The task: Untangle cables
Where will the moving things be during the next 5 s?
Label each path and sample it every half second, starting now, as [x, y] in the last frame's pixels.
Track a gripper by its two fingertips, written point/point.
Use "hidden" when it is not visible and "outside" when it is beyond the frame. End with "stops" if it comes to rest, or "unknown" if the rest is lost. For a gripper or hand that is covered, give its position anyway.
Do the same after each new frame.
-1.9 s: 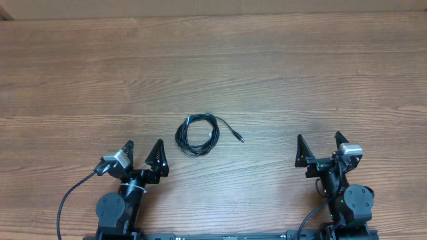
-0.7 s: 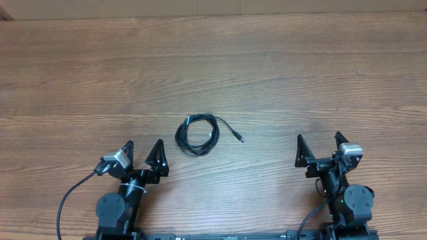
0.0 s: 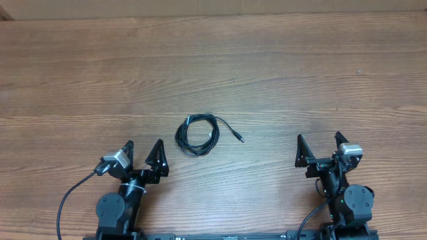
black coiled cable bundle: [199, 135] [199, 135] [199, 135] [199, 135] [199, 135] [199, 135] [199, 135] [199, 135] [201, 136] [210, 139] [203, 128]
robot's left gripper: [133, 142]/[160, 140] [132, 142]/[160, 140] [126, 132]/[156, 135] [119, 130]/[157, 138] [123, 105]/[162, 111] [154, 99]/[188, 98] [186, 118]/[214, 112] [180, 146]/[202, 131] [182, 160]/[199, 144] [192, 156]/[192, 156] [180, 112]/[182, 112]

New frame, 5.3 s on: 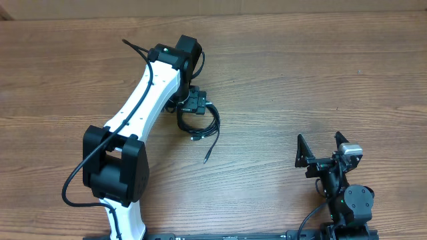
black coiled cable bundle: [199, 121] [199, 121] [199, 122] [195, 119] [193, 95] [194, 103] [205, 109] [206, 106] [214, 109] [224, 121] [220, 118]
robot's left gripper: [165, 110]/[197, 112] [173, 132]/[200, 119] [186, 133]/[190, 128] [173, 113]/[173, 112] [172, 94]/[172, 94] [173, 99]/[173, 99] [188, 101]/[188, 101] [187, 99]/[188, 99] [195, 103]/[195, 103] [204, 112]/[204, 112] [226, 117]/[226, 117]
robot's right gripper: [301, 136]/[335, 134] [301, 136]/[335, 134] [301, 136]/[335, 134] [301, 136]/[335, 134] [300, 136]/[331, 134] [280, 148]/[297, 145] [275, 145]/[292, 139] [270, 136]/[275, 130] [240, 134]/[241, 133] [234, 124]/[235, 124] [236, 118]/[240, 118]

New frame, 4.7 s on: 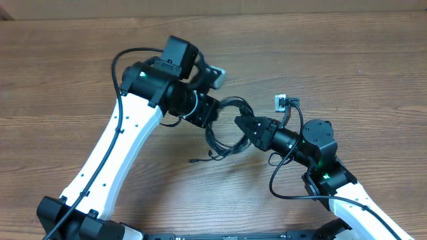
black coiled cable bundle: [228, 127] [214, 112] [206, 102] [216, 104] [214, 110] [218, 115] [224, 117] [225, 114] [224, 108] [223, 105] [218, 110]
robot's left gripper: [217, 118]/[218, 118] [206, 106]/[206, 106] [189, 100]/[191, 99] [196, 102]/[197, 101] [189, 106]/[189, 106] [202, 112]/[202, 112] [204, 113]/[204, 113] [206, 114]/[206, 114] [212, 113]/[212, 113] [215, 99]/[216, 99] [201, 100]/[203, 97]
robot's right gripper: [237, 119]/[238, 119] [231, 119]/[243, 120] [213, 139]/[230, 133] [215, 141]/[215, 141] [216, 135]/[216, 135] [228, 118]/[228, 118] [237, 102]/[237, 102] [244, 90]/[244, 90] [238, 96]/[238, 96] [219, 114]/[224, 114] [227, 114]/[243, 114]

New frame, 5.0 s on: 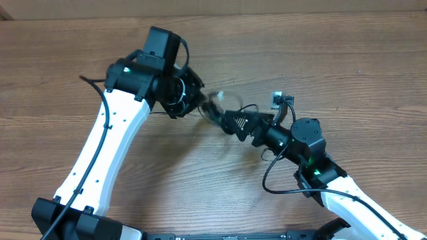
black coiled cable bundle: [218, 110] [215, 138] [215, 141] [215, 142] [212, 112] [216, 101] [217, 110] [224, 116] [207, 113] [205, 112] [212, 112]
robot's left gripper: [201, 100]/[203, 97] [177, 106]/[192, 91] [182, 124]/[199, 117] [204, 142]/[204, 142] [201, 100]/[202, 100] [211, 100]/[211, 100] [212, 104]/[212, 104] [218, 111]/[218, 111] [192, 102]/[192, 102] [212, 109]/[212, 109] [205, 107]/[205, 107]
robot's right gripper: [227, 114]/[243, 114] [228, 128]/[245, 131] [257, 115]/[271, 123] [256, 121]/[270, 130] [255, 122]/[269, 131] [235, 125]/[246, 131] [231, 123]/[249, 128] [227, 132]/[234, 131] [227, 142]/[227, 142] [226, 119]/[226, 119] [251, 99]/[251, 99]

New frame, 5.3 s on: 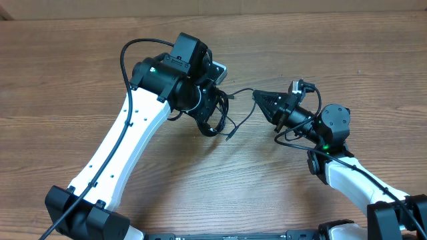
black coiled cable bundle: [217, 112] [220, 114] [223, 115] [223, 97] [221, 100] [209, 104] [201, 104] [196, 102] [190, 99] [185, 99] [181, 121]
robot's left gripper: [208, 109]/[209, 109] [215, 113]/[216, 113] [224, 112]/[224, 112] [231, 88]/[231, 88] [234, 84]/[234, 84] [203, 77]/[203, 77] [199, 91]/[199, 91] [215, 93]/[215, 93] [169, 67]/[169, 67] [167, 73]/[167, 73] [170, 124]/[200, 104]
robot's right gripper: [255, 93]/[255, 93] [256, 84]/[256, 84] [252, 83]/[252, 83] [228, 106]/[228, 107] [222, 118]/[233, 124] [228, 121]/[240, 128] [212, 123]/[224, 129] [224, 125]/[224, 125] [228, 156]/[228, 156] [237, 136]/[253, 148] [251, 127]/[259, 137]

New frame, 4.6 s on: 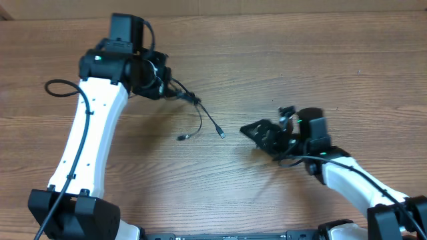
black coiled cable bundle: [184, 99] [180, 127] [176, 150] [177, 150] [180, 145] [188, 125] [190, 123] [187, 138] [179, 140] [175, 145] [176, 144]
robot's left gripper: [172, 80]/[172, 80] [165, 127]/[197, 110] [169, 130]/[196, 117] [185, 150]/[205, 142] [193, 148]/[202, 144] [208, 101]/[209, 101] [202, 107]/[202, 106] [200, 116]/[200, 116] [179, 116]/[180, 116] [178, 123]/[178, 122] [167, 120]/[167, 119]
robot's right gripper: [244, 129]/[257, 141] [251, 127]/[259, 137] [251, 127]/[258, 137] [251, 126]/[260, 137] [251, 126]/[260, 137] [251, 126]/[260, 137] [224, 140]/[232, 139] [203, 143]/[213, 142] [205, 149]/[221, 152] [199, 150]/[213, 150] [194, 159]/[209, 158]

